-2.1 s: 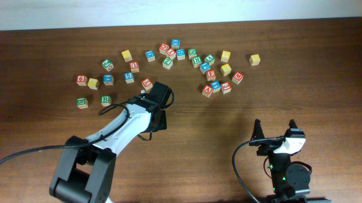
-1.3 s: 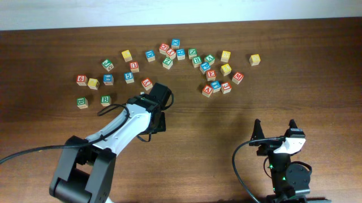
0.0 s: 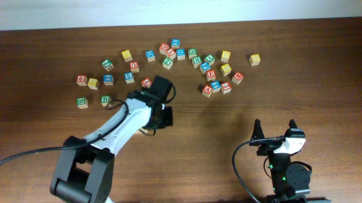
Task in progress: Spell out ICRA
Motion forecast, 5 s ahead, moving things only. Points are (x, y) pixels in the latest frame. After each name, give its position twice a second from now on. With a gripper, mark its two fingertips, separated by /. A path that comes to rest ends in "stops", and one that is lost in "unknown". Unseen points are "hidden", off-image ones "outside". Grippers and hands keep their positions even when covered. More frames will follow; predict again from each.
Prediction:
robot's left gripper: (162, 124)/(162, 124) (157, 83)/(157, 83) (114, 86)/(142, 78) stops
robot's right gripper: (257, 120)/(286, 122) (257, 120)/(286, 122) (257, 120)/(286, 122) (257, 120)/(286, 122) (257, 120)/(286, 122) (255, 121)/(283, 121) (254, 119)/(285, 112) (252, 76)/(286, 62) (251, 37)/(285, 26) (237, 39)/(266, 32) (242, 49)/(272, 45)

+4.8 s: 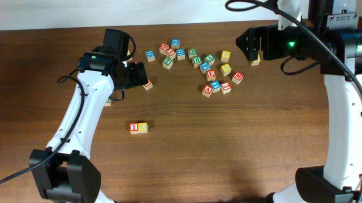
robot's right gripper: (238, 43)/(267, 37) (240, 56)/(270, 52) (235, 70)/(262, 68) (235, 71)/(262, 69) (234, 71)/(262, 69) (235, 71)/(262, 69) (231, 48)/(257, 44) (228, 45)/(229, 45) (211, 63)/(211, 63) (208, 40)/(218, 38) (204, 56)/(224, 53)

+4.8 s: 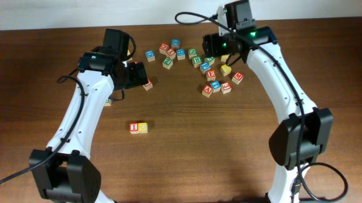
green R letter block: (197, 61) (197, 61) hidden hidden hidden hidden (220, 38) (251, 39) (229, 45) (209, 61) (196, 92)
robot's right gripper: (203, 48)/(225, 44) (210, 47)/(211, 47) (187, 53)/(203, 49) (184, 60)/(195, 58) (188, 62)/(193, 61) (190, 57)/(194, 55) (231, 28)/(231, 29) (260, 33)/(260, 33) (234, 39)/(234, 39) (211, 52)/(211, 52) (193, 90)/(193, 90)

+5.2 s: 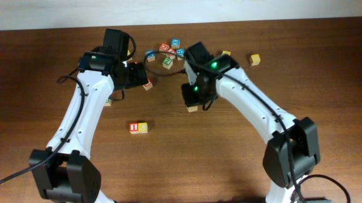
green R letter block: (192, 107) (198, 120) (197, 122) (189, 126) (186, 130) stops
robot's right gripper: (189, 102)/(190, 102) (194, 116)/(195, 116) (193, 119)/(194, 119) (184, 123)/(188, 122) (172, 121)/(196, 116) (188, 121)/(188, 121) (188, 126)/(188, 126) (180, 127)/(180, 127) (179, 127)/(179, 127) (190, 129)/(190, 129) (194, 139)/(194, 139)

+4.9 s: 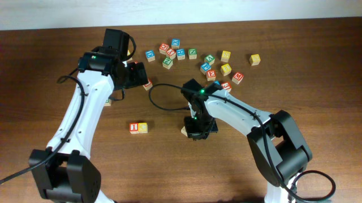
green R letter block: (187, 130) (178, 123) (178, 123) (178, 123) (178, 123) (177, 123) (176, 123) stops
robot's left gripper: (114, 86)/(142, 78) (114, 86)/(142, 78) (114, 85)/(142, 78) (114, 86)/(142, 78) (114, 86)/(142, 78) (114, 86)/(142, 78) (114, 86)/(142, 78) (114, 86)/(142, 78) (114, 86)/(142, 78) (109, 85)/(137, 77) (105, 79)/(133, 71)
robot's right gripper: (195, 139)/(195, 139) (184, 126)/(184, 126) (183, 128)/(183, 128) (181, 123)/(181, 123) (178, 122)/(178, 122) (178, 122)/(178, 122) (183, 124)/(183, 124) (186, 128)/(186, 128) (186, 121)/(186, 121) (220, 108)/(220, 108) (218, 110)/(219, 110)

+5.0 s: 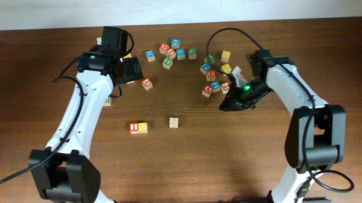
robot's left gripper: (105, 79)/(133, 71) (63, 104)/(88, 87) stops
robot's right gripper: (218, 110)/(219, 110) (178, 120)/(178, 120) (170, 127)/(171, 127) (178, 126)/(178, 126) (178, 124)/(180, 124) (179, 125)/(181, 125) (176, 124)/(180, 123) (175, 124)/(179, 123) (185, 124)/(188, 123) (192, 121)/(196, 120) (178, 130)/(183, 129)

